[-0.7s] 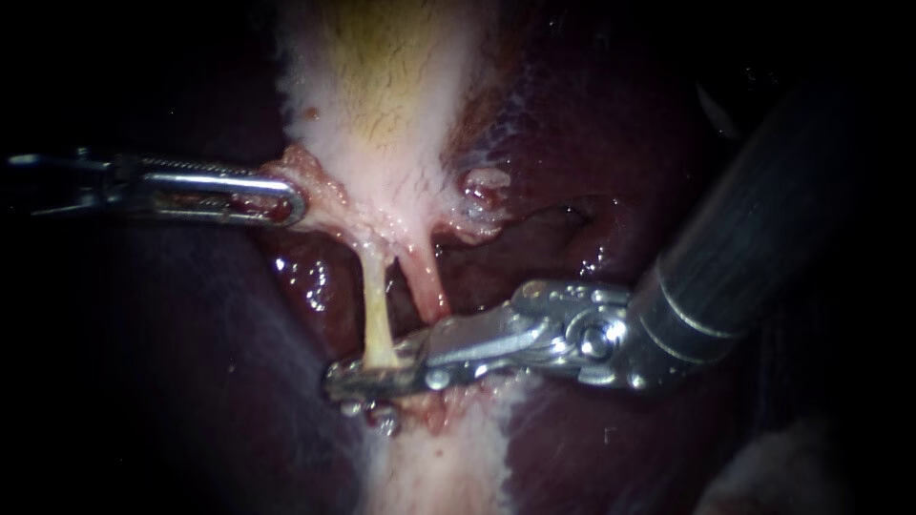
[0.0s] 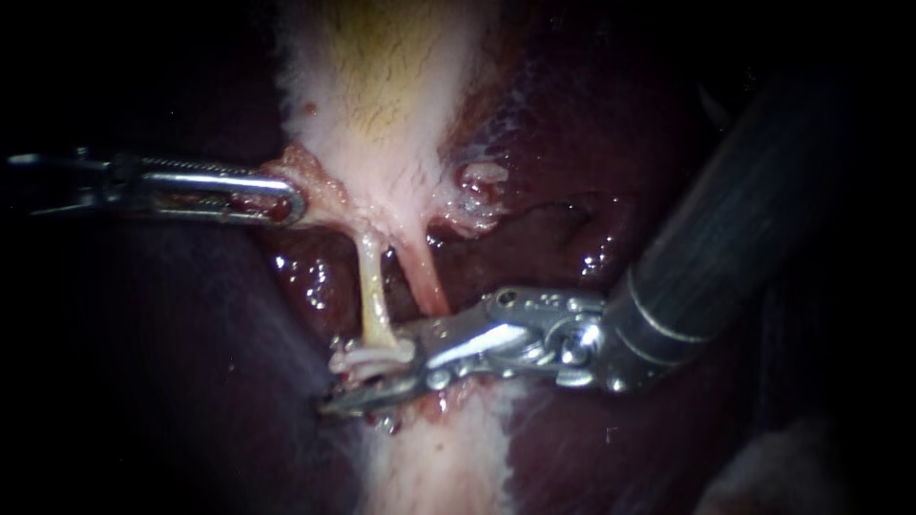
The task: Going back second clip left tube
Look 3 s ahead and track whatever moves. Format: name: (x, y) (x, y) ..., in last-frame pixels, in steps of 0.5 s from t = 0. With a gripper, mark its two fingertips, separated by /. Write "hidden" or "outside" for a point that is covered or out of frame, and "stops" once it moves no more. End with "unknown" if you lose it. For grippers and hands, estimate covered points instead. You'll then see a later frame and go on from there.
gallbladder: (384, 117) (384, 117) (384, 117) (384, 117) (392, 117) (400, 117) (405, 117)
yellow duct: (375, 306) (392, 300) (392, 303) (392, 303) (401, 303) (410, 303) (415, 303)
red artery: (432, 302) (438, 300) (441, 305) (439, 306) (446, 305) (453, 304) (457, 303)
white surgical clip: (374, 355) (392, 333) (392, 336) (392, 336) (398, 336) (403, 335) (406, 335)
white surgical clip: (378, 372) (395, 351) (396, 353) (396, 353) (401, 353) (406, 353) (409, 353)
left gripper: (303, 199)/(301, 216) (303, 199)/(301, 216) (302, 199)/(299, 216) (302, 199)/(299, 216) (322, 205)/(318, 222) (343, 211)/(338, 228) (355, 215)/(349, 232)
right gripper: (336, 348)/(318, 409) (361, 306)/(352, 378) (401, 300)/(388, 376) (502, 267)/(494, 355) (522, 259)/(518, 348) (541, 251)/(542, 342) (552, 246)/(557, 338)

